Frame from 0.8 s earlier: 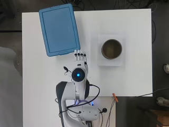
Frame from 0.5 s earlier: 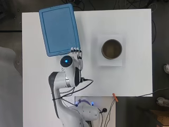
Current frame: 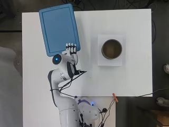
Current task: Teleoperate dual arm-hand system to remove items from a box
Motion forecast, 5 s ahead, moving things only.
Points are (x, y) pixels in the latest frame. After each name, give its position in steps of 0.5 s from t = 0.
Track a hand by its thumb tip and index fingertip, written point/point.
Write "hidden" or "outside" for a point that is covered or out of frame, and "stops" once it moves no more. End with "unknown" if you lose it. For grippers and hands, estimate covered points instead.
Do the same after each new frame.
blue plastic lid: (60, 30) (59, 29) (57, 33) (47, 54) (37, 74) (40, 89) (54, 86) stops
red and white snack packet: hidden hidden hidden hidden (64, 37) (64, 37) (64, 37) (64, 37) (64, 37) (67, 40) (68, 41)
five-fingered robot hand: (63, 61)/(67, 44) (64, 54)/(66, 42) (61, 52)/(62, 44) (45, 66)/(41, 61) (29, 80)/(21, 78) (35, 97)/(27, 91) (33, 80)/(31, 64) (54, 48)/(57, 34) (60, 42)/(63, 29) (61, 42)/(65, 31) (62, 43)/(65, 33)

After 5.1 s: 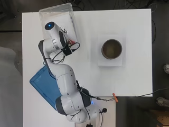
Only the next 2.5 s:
red and white snack packet: (68, 41) (69, 45) hidden (85, 43) (110, 47) hidden
five-fingered robot hand: (62, 43)/(64, 33) (65, 47)/(70, 42) (69, 43)/(72, 38) (84, 46)/(85, 39) (108, 48)/(111, 43) (108, 50)/(113, 46)

